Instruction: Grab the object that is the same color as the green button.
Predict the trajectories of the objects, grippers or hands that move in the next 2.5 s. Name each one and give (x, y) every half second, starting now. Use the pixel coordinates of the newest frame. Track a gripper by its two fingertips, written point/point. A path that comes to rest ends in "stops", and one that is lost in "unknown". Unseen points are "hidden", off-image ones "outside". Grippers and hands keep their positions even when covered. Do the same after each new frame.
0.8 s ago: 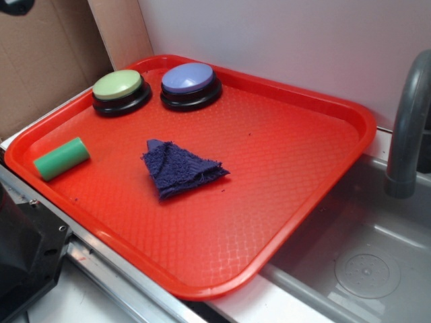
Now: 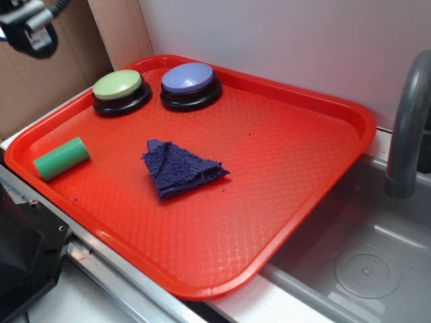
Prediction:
robot's right gripper: (16, 38)/(48, 50) (58, 96)/(88, 112) (60, 128)/(82, 150) (60, 150)/(82, 172) (61, 160)/(80, 173) (65, 152)/(86, 165)

